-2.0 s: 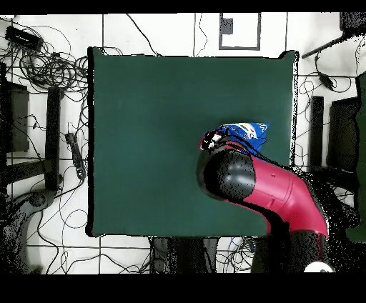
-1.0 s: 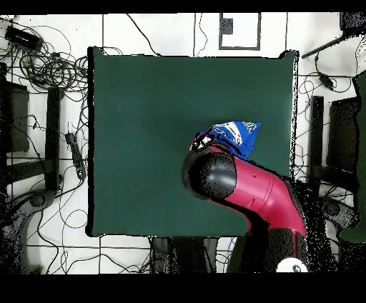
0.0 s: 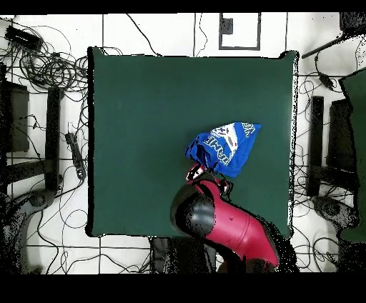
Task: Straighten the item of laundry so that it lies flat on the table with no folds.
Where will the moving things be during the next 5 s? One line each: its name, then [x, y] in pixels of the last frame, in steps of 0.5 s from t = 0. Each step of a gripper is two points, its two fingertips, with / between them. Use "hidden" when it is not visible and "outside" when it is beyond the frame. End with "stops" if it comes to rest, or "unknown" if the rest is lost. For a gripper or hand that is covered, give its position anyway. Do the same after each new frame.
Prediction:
blue printed T-shirt: [224, 149] [216, 159] [209, 164] [208, 167] stops
gripper: [215, 170]/[215, 170] [198, 188]/[198, 188] [192, 197]/[195, 200] [198, 196]/[206, 205] [245, 194]/[251, 206] [290, 180]/[296, 192] [296, 162]/[302, 174] [282, 152]/[289, 163] [270, 148]/[277, 158] [259, 139]/[266, 149] [246, 127]/[254, 137]

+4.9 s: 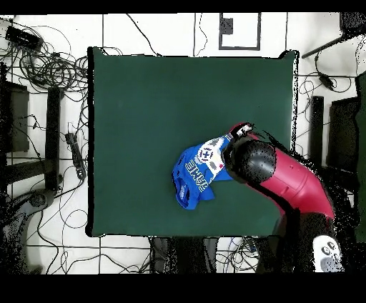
gripper: [249, 129]/[257, 140] [235, 117]/[243, 127] [217, 109]/[225, 119] [200, 113]/[208, 123] [196, 126]/[204, 136] [196, 143]/[203, 153] [197, 149]/[204, 159] [197, 148]/[204, 157] [193, 143]/[200, 152] [191, 148]/[198, 156] [194, 150]/[199, 156]

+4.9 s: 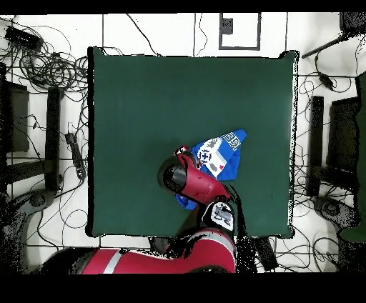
blue printed T-shirt: [208, 167] [209, 166] [214, 166] [232, 169] [255, 171] [278, 162] [292, 141] [290, 119] [271, 100] [246, 85] [223, 70]
gripper: [194, 150]/[199, 156] [201, 154]/[201, 154] [217, 155]/[217, 155] [244, 168]/[244, 168] [277, 177]/[277, 177] [299, 164]/[299, 164] [317, 137]/[317, 137] [313, 111]/[313, 111] [288, 88]/[288, 88] [262, 70]/[262, 70] [245, 55]/[245, 55]

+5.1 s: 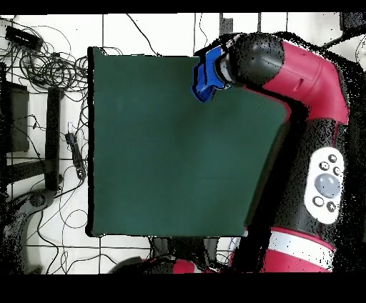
blue printed T-shirt: [219, 67] [205, 56] [201, 45] [206, 37] [241, 30] [254, 46] [232, 47] [213, 46] [206, 45] [202, 45] [205, 48]
gripper: [245, 54]/[245, 54] [233, 42]/[233, 42] [229, 27]/[229, 27] [233, 16]/[233, 16] [268, 10]/[268, 10] [271, 33]/[271, 33] [243, 37]/[243, 37] [223, 34]/[223, 34] [215, 32]/[215, 32] [211, 31]/[211, 31] [213, 35]/[213, 35]

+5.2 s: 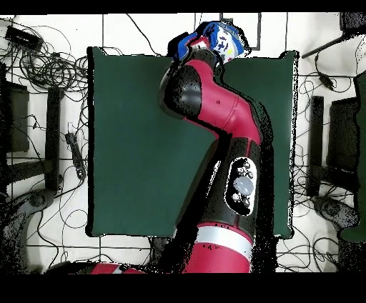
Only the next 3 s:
blue printed T-shirt: [208, 50] [213, 71] [221, 98] [232, 118] [242, 136] [243, 140] [242, 140]
gripper: [215, 39]/[215, 39] [221, 62]/[221, 62] [235, 95]/[235, 95] [247, 119]/[247, 119] [261, 140]/[261, 141] [261, 133]/[262, 146] [266, 134]/[267, 147]

